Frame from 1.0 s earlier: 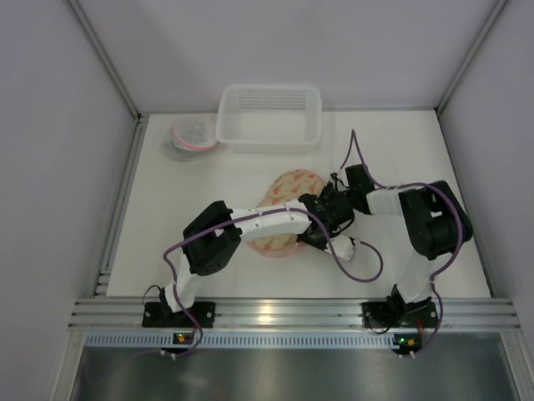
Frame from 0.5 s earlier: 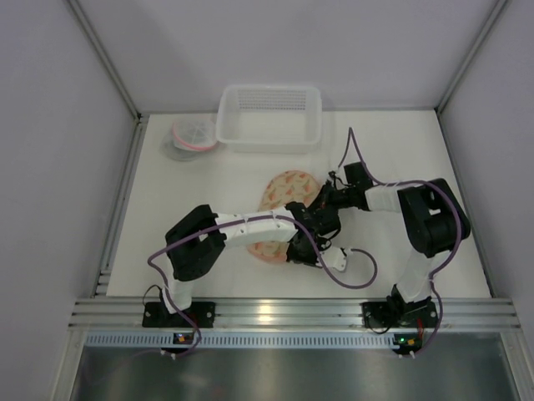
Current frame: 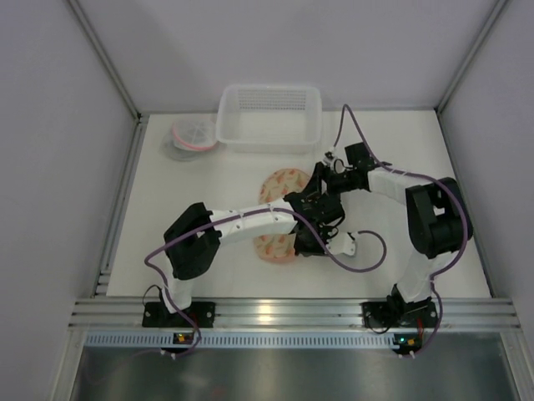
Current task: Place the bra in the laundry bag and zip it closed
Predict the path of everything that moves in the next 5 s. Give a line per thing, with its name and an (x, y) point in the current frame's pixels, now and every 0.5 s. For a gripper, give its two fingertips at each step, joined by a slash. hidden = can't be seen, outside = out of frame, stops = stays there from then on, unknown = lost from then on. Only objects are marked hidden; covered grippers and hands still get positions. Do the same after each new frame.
orange patterned laundry bag: (285, 216) (286, 211) (281, 214) (276, 217) (272, 218) (270, 214) (268, 211) (268, 218) (273, 217) stops
robot's left gripper: (307, 256)/(307, 256) (314, 247)/(314, 247) (307, 257)/(307, 257) (298, 266)/(298, 266) (315, 254)/(315, 254) (329, 240)/(329, 240) (312, 252)/(312, 252) (322, 247)/(322, 247) (333, 236)/(333, 236) (328, 240)/(328, 240) (320, 244)/(320, 244)
robot's right gripper: (299, 199)/(309, 209) (304, 228)/(309, 232) (305, 226)/(305, 226) (304, 222)/(304, 222) (315, 207)/(326, 215) (313, 226)/(314, 227) (310, 220)/(310, 220) (314, 209)/(328, 220) (319, 221)/(329, 233) (324, 228)/(324, 228) (323, 230)/(323, 230)

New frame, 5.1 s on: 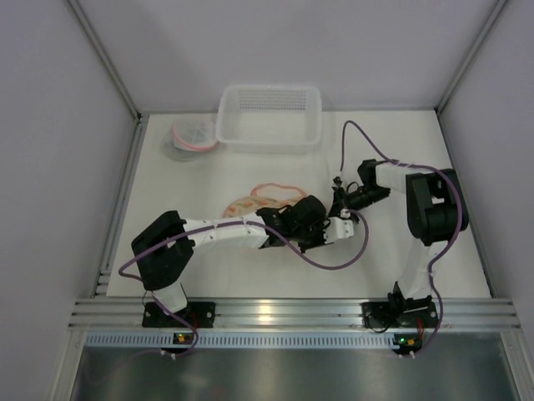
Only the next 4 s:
orange patterned laundry bag: (272, 217) (274, 217) (276, 217) (274, 217) (262, 220) (213, 215) (189, 190) (185, 187) (184, 187)
robot's left gripper: (320, 243)/(320, 243) (317, 240)/(317, 245) (290, 205)/(297, 217) (272, 210)/(283, 224) (266, 220)/(266, 220) (205, 211)/(205, 211) (183, 186)/(187, 191) (191, 147)/(213, 163) (245, 186)/(266, 201)
robot's right gripper: (323, 229)/(323, 229) (323, 226)/(323, 226) (326, 225)/(326, 225) (319, 226)/(319, 226) (317, 222)/(327, 229) (324, 214)/(339, 224) (330, 206)/(345, 215) (338, 179)/(354, 184) (339, 202)/(355, 204)

